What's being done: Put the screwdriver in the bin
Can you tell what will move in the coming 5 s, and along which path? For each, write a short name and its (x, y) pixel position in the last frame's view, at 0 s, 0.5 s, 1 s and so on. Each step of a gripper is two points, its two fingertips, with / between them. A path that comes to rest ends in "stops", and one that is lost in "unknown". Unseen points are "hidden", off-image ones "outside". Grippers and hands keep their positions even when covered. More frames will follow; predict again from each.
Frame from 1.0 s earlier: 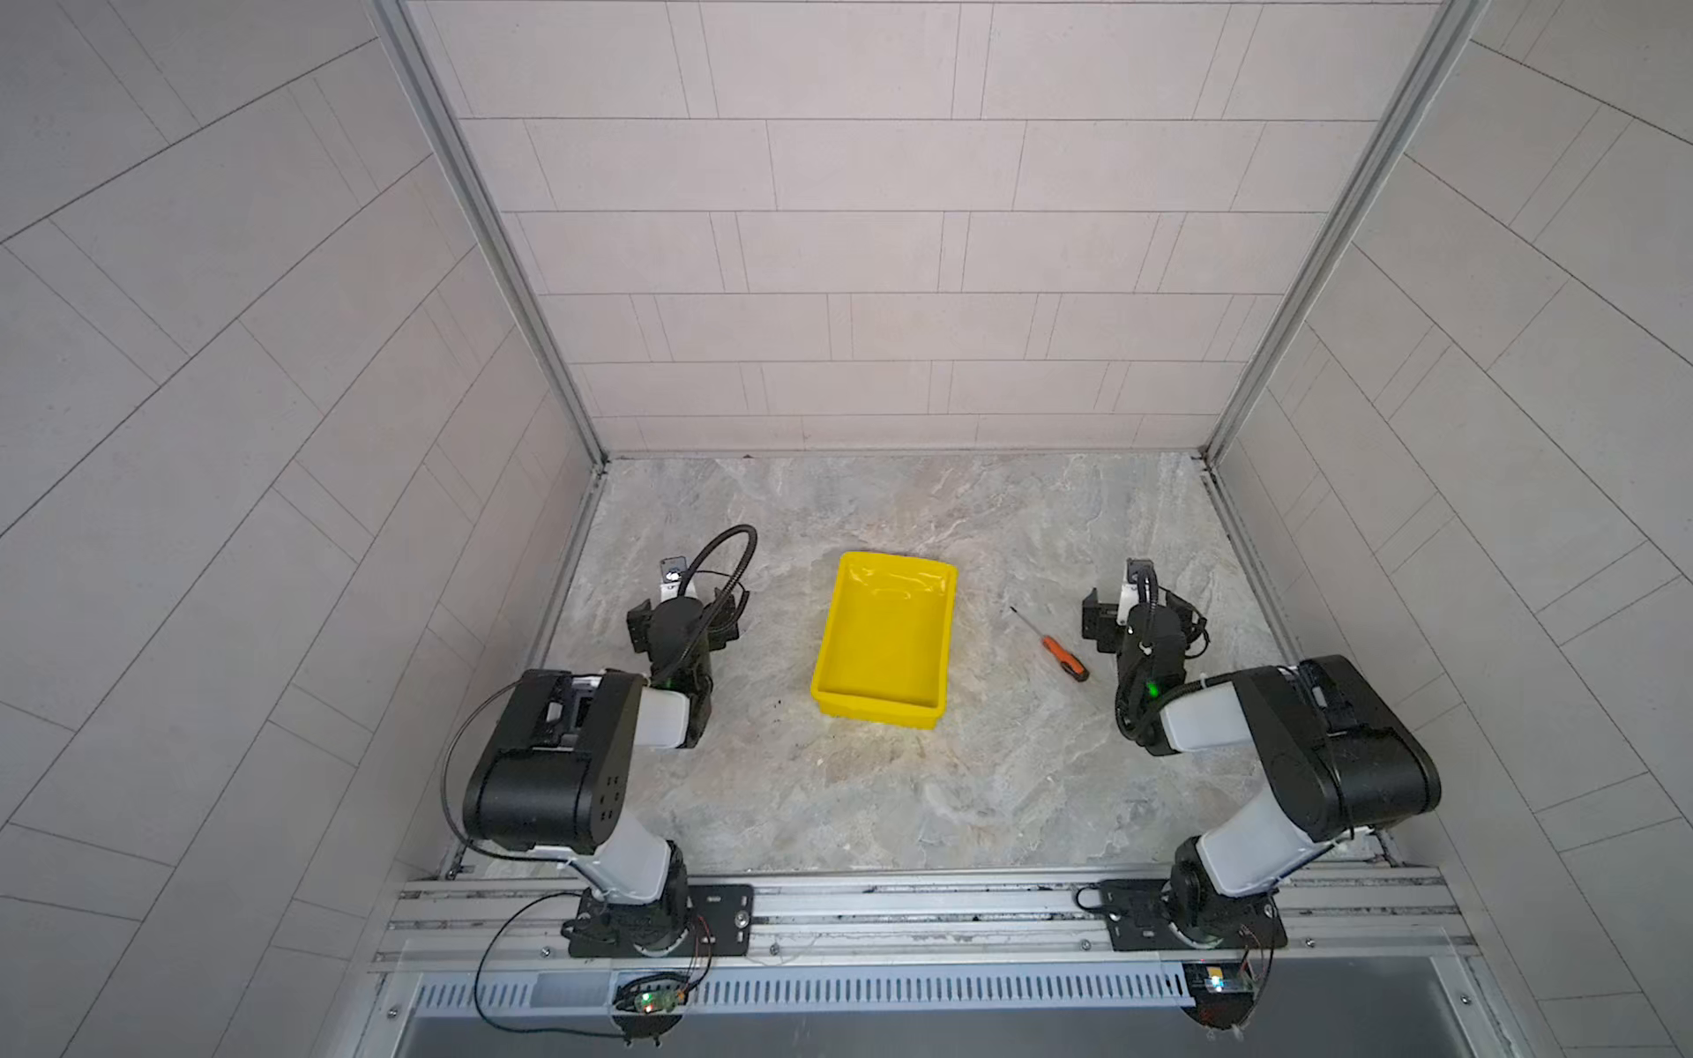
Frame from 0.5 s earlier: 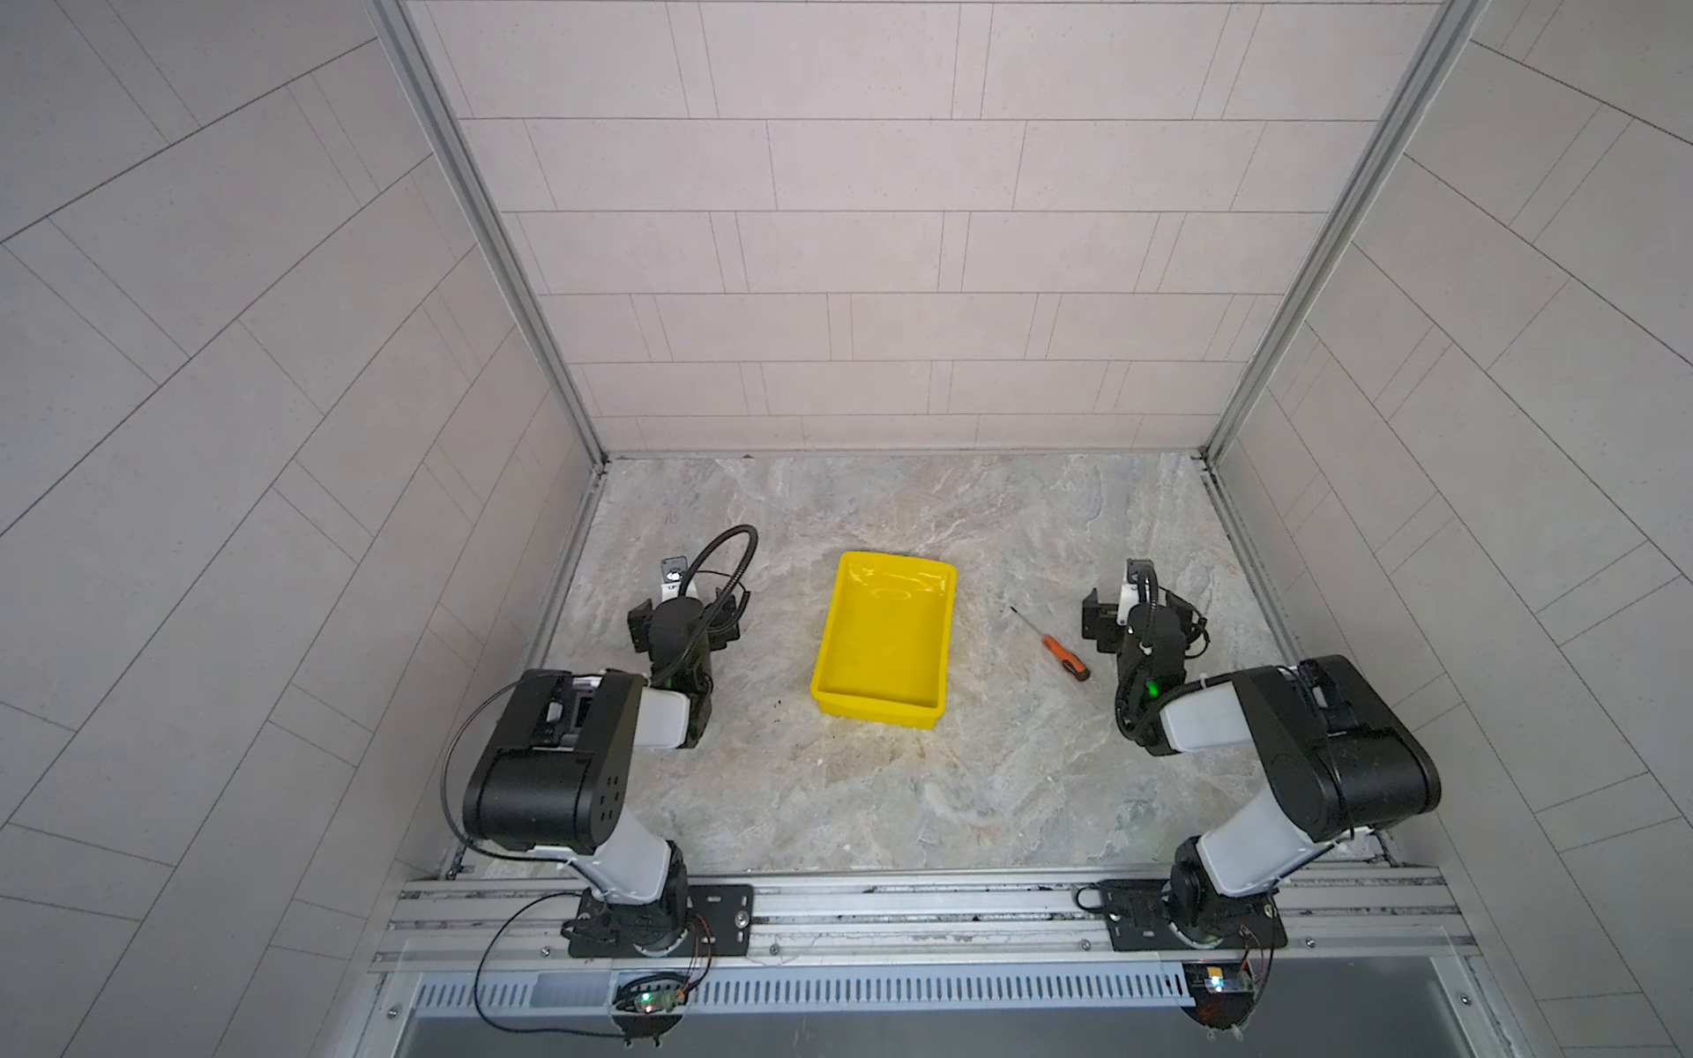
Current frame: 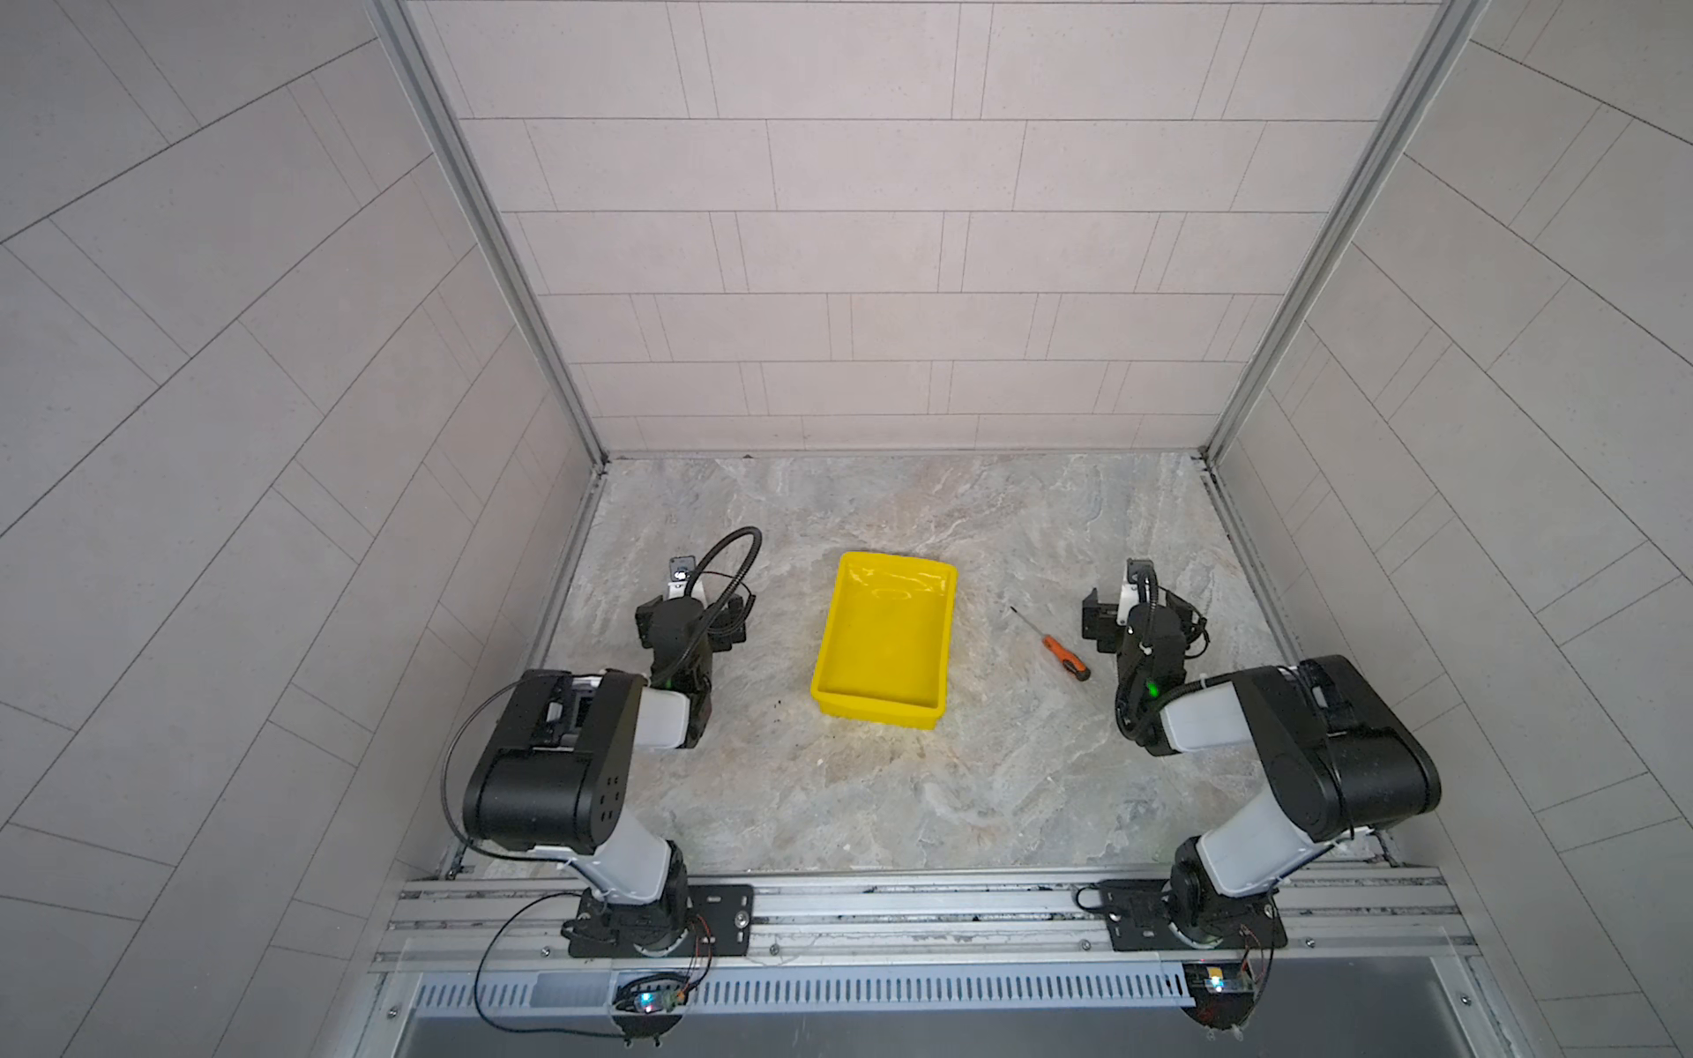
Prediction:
orange-handled screwdriver: (1053, 645) (1053, 645) (1053, 645) (1053, 645) (1053, 645) (1054, 645) (1057, 645) (1073, 673) (1060, 656) (943, 623) (875, 628)
left gripper: (656, 595)/(741, 585) (659, 611)/(741, 606) (680, 600)/(757, 590) (682, 667)/(757, 661) (648, 699)/(717, 678) (638, 717)/(706, 690) stops
right gripper: (1092, 590)/(1174, 595) (1085, 590)/(1167, 590) (1114, 653)/(1188, 669) (1100, 696)/(1172, 706) (1056, 663)/(1074, 639) (1051, 657)/(1065, 630) (1052, 660)/(1070, 645) (1065, 689)/(1086, 682) (1052, 675)/(1069, 666) (937, 640)/(951, 630) (867, 642)/(880, 631)

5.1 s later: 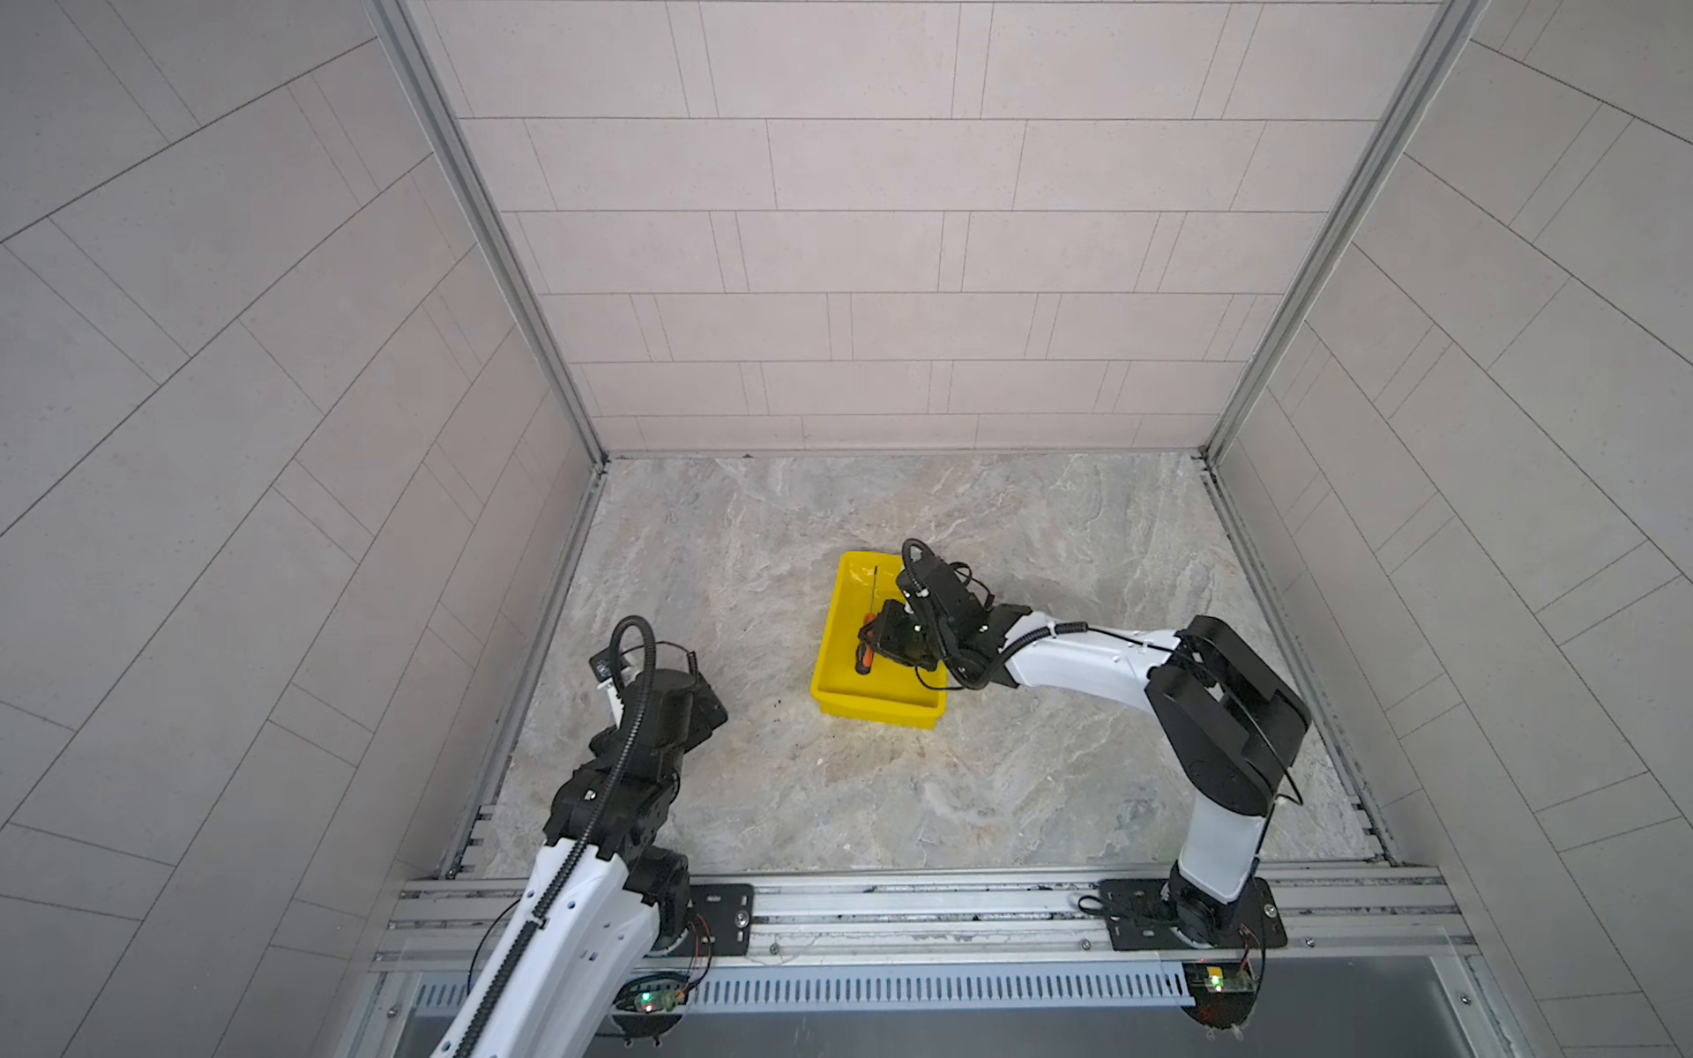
left gripper: (643, 714)/(712, 688) (645, 712)/(714, 685) (645, 711)/(714, 685) (646, 709)/(715, 682) (651, 706)/(720, 680) (651, 706)/(720, 680) (651, 706)/(720, 680) (653, 701)/(722, 674) (657, 688)/(727, 663) (668, 611)/(747, 592) (655, 603)/(738, 599)
right gripper: (860, 643)/(873, 632) (851, 639)/(869, 634) (852, 628)/(884, 628) (914, 611)/(943, 608) (1082, 662)/(1114, 651) (1106, 624)/(1159, 614) (1092, 624)/(1164, 616) (1106, 603)/(1185, 603) stops

